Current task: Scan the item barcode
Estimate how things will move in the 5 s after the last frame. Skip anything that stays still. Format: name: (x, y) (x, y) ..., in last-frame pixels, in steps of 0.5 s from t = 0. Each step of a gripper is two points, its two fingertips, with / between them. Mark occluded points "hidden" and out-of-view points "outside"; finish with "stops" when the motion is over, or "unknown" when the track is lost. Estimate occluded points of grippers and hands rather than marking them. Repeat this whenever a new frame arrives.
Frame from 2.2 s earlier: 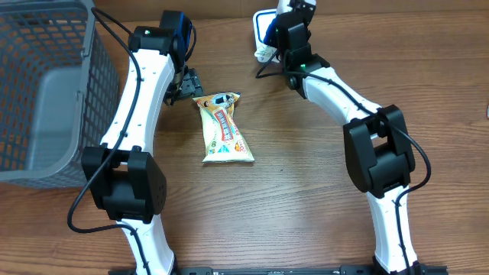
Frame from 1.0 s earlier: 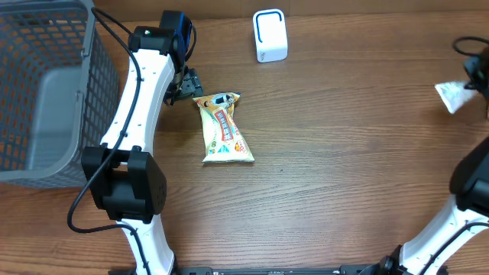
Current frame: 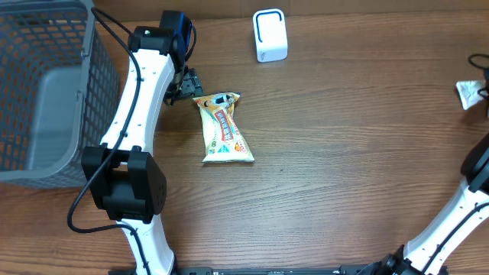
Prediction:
white pouch: (478, 93) (483, 105) (482, 104) (482, 104) (482, 104) (482, 104) (482, 104) (482, 104) hidden hidden hidden
yellow snack bag: (223, 129) (223, 129) (223, 129) (223, 129) (223, 129) (237, 127) (271, 123) stops
robot's left gripper: (149, 104)/(186, 95) (149, 104)/(186, 95) (149, 104)/(186, 95) (149, 104)/(186, 95) (149, 104)/(186, 95) (149, 104)/(186, 95) (149, 104)/(186, 95) (149, 104)/(186, 95) (149, 104)/(186, 95) (150, 104)/(186, 94) (214, 116)/(249, 106)
robot's right gripper: outside outside outside (310, 52)/(334, 65) (220, 118)/(245, 119) (237, 131)/(240, 131) (272, 127)/(292, 129) (278, 99)/(314, 104) (368, 50)/(404, 69) (378, 49)/(413, 70) (378, 49)/(413, 70)

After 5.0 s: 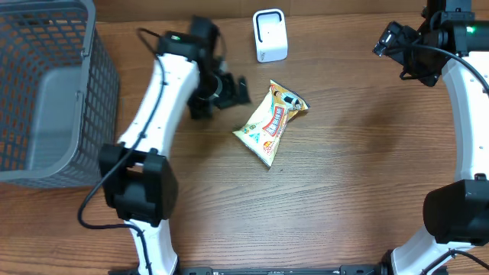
yellow snack bag: (271, 123) (271, 123) (273, 123) (262, 120) (231, 114) (199, 108) (217, 115) (243, 124) (186, 114) hidden (217, 125)
robot's left gripper: (214, 116)/(249, 106) (227, 143)/(259, 132) (245, 140)/(259, 131) (235, 140)/(235, 140) (197, 100)/(197, 100) (183, 111)/(183, 111) (204, 112)/(204, 112) (244, 122)/(244, 122) (174, 99)/(174, 99) (180, 115)/(180, 115) (238, 123)/(246, 123)

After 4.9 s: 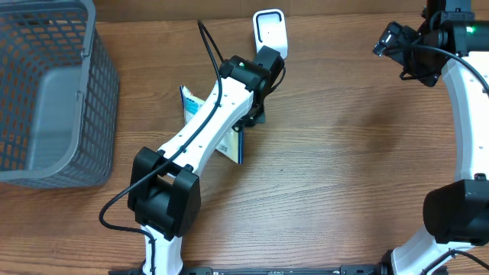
yellow snack bag: (212, 125) (235, 128) (235, 128) (228, 130) (219, 132) (225, 132) (249, 131) (249, 131) (237, 131) (230, 133) (222, 135)
robot's left gripper: (233, 120)/(239, 120) (234, 100)/(253, 99) (227, 97)/(227, 97) (202, 122)/(202, 122) (200, 104)/(200, 104) (202, 136)/(202, 136) (249, 143)/(249, 143) (210, 116)/(210, 116) (190, 129)/(190, 129) (215, 113)/(215, 113) (190, 141)/(190, 141)

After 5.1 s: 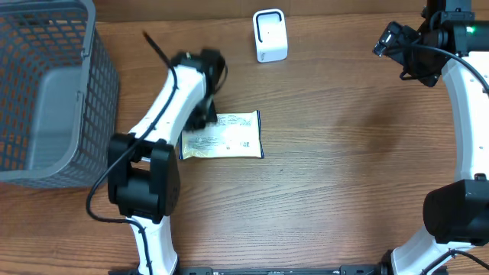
yellow snack bag: (221, 135) (221, 135) (221, 135) (221, 135) (221, 135) (221, 135) (221, 135) (262, 117) (290, 121) (312, 131) (378, 95)
robot's left gripper: (188, 127)/(188, 127) (158, 88)/(198, 79) (137, 95)/(175, 81) stops
robot's right gripper: (378, 49)/(413, 70) (378, 49)/(413, 70) (361, 40)/(391, 62) (265, 93)/(292, 100) (228, 117)/(259, 121) (236, 127)/(260, 133) (248, 133)/(248, 133) (290, 112)/(290, 112) (320, 88)/(320, 88) (321, 98)/(321, 98) (392, 88)/(392, 88)

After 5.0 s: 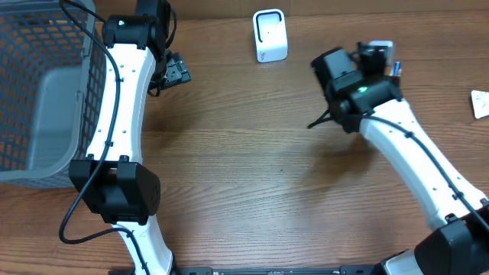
yellow snack bag: (378, 95) (313, 120) (290, 131) (287, 140) (288, 139) (289, 139) (289, 140) (279, 141) (252, 137) (236, 133) (236, 133)
robot's left gripper: (137, 96)/(174, 81) (137, 95)/(174, 81) (137, 96)/(174, 81) (138, 96)/(175, 81) (199, 127)/(233, 114) (244, 154)/(272, 143) (252, 145)/(261, 140) (243, 148)/(243, 148) (181, 96)/(181, 96) (169, 107)/(209, 100) (198, 126)/(209, 125)
robot's right gripper: (392, 88)/(392, 88) (344, 106)/(344, 106) (313, 108)/(313, 108) (290, 118)/(329, 115) (331, 95)/(368, 106) (355, 97)/(389, 114) (335, 119)/(350, 129) (323, 134)/(339, 143) (330, 128)/(347, 137) (312, 124)/(336, 136) (268, 122)/(290, 137)

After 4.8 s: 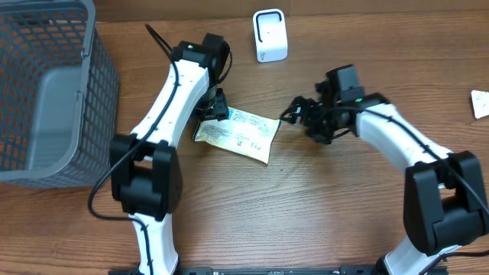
yellow snack bag: (236, 133) (236, 133) (243, 133) (254, 134) (319, 114) (333, 121) (337, 125) (320, 125) (302, 124) (295, 120) (284, 121)
robot's left gripper: (190, 123)/(215, 119) (201, 129)/(201, 129) (206, 136)/(206, 136) (208, 138)/(209, 138) (181, 103)/(216, 96) (181, 103)/(216, 96) (181, 103)/(216, 96) (207, 101)/(232, 93) (271, 125)/(271, 125) (281, 131)/(282, 131) (284, 126)/(284, 126)
robot's right gripper: (280, 119)/(303, 132) (254, 133)/(276, 149) (251, 140)/(261, 148) (270, 142)/(270, 142) (355, 98)/(355, 98) (360, 115)/(360, 115) (333, 125)/(333, 125) (338, 110)/(338, 110) (316, 109)/(316, 109) (291, 102)/(291, 102) (264, 117)/(264, 117)

